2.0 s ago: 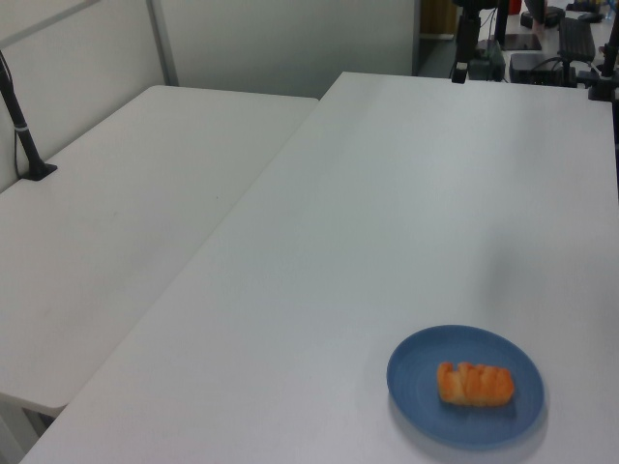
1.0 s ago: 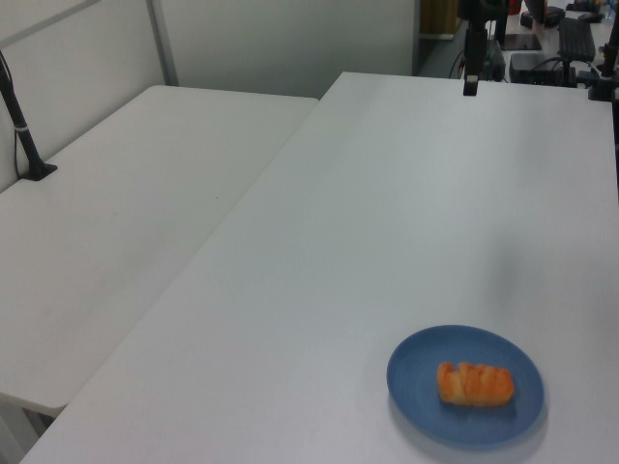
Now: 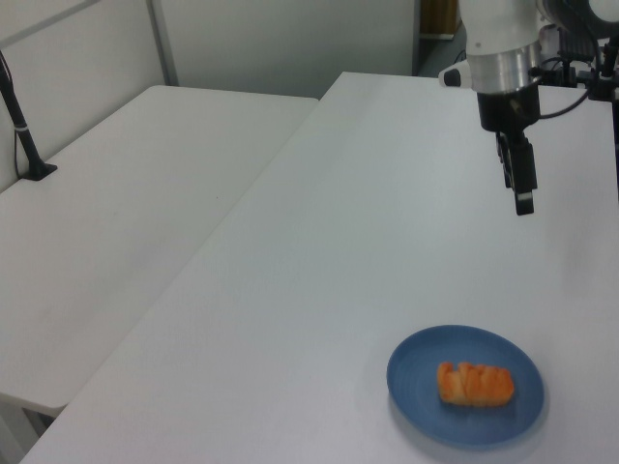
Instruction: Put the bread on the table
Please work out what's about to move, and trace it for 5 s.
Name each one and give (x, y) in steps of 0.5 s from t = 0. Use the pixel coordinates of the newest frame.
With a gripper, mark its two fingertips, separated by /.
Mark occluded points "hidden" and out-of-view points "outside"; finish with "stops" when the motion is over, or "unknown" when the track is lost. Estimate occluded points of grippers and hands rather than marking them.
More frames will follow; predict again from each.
orange bread roll: (475, 385) (475, 385) (475, 385) (475, 385) (475, 383) (474, 375) (473, 372) (469, 365) (467, 361) (462, 352) (457, 340)
blue round plate: (465, 387) (465, 387) (465, 387) (465, 387) (465, 385) (464, 377) stops
gripper: (512, 187)/(523, 211) (500, 253)/(511, 284) (482, 292)/(487, 328) (473, 324)/(475, 365) (472, 336)/(477, 376) (474, 362)/(475, 365) (474, 363)/(474, 364) (473, 356)/(473, 357) (471, 352)/(471, 353) (465, 344)/(465, 344) (460, 333)/(460, 333)

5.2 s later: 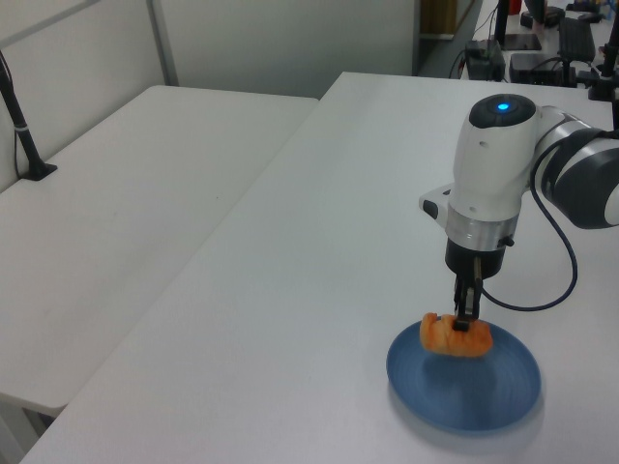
orange bread roll: (456, 335) (452, 321) (445, 296) (439, 267) (442, 236) (446, 202) (464, 169) (487, 141) (498, 140) (505, 142) (504, 143)
gripper: (460, 327)/(460, 328) (454, 314)/(454, 315) (448, 290)/(448, 291) (442, 261)/(442, 261) (443, 228)/(443, 228) (447, 195)/(447, 195) (465, 161)/(465, 161) (491, 133)/(491, 134) (504, 130)/(504, 131) (508, 133)/(508, 136) (509, 114)/(504, 130)

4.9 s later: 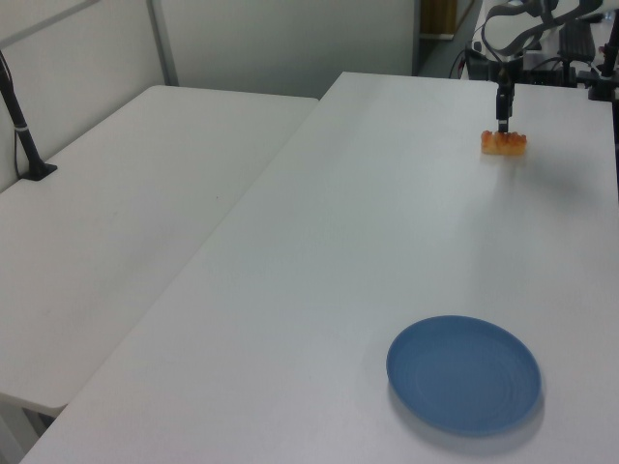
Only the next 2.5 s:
gripper: (508, 117)/(504, 131) (515, 77)/(505, 92) (528, 27)/(516, 34) (500, 44)/(485, 50) (479, 77)/(469, 89) (473, 66)/(465, 79)

